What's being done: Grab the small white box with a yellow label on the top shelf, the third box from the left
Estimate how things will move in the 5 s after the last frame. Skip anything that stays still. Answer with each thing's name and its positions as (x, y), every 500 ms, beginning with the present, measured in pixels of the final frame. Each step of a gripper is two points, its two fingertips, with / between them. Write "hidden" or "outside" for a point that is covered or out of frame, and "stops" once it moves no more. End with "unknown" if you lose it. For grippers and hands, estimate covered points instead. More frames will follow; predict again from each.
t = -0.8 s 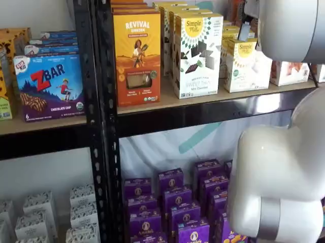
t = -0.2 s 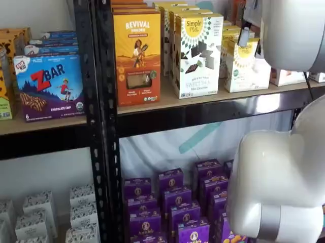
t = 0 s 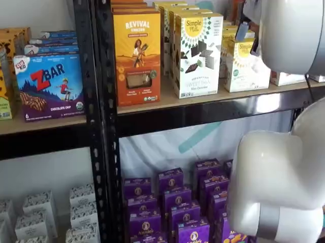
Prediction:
robot gripper: (239, 41)/(254, 55) (239, 34)/(251, 52) (238, 32)/(250, 52) (237, 38)/(251, 55) (239, 40)/(252, 58) (240, 41)/(254, 60) (241, 42)/(254, 61) (242, 43)/(253, 61) (243, 44)/(252, 61) stops

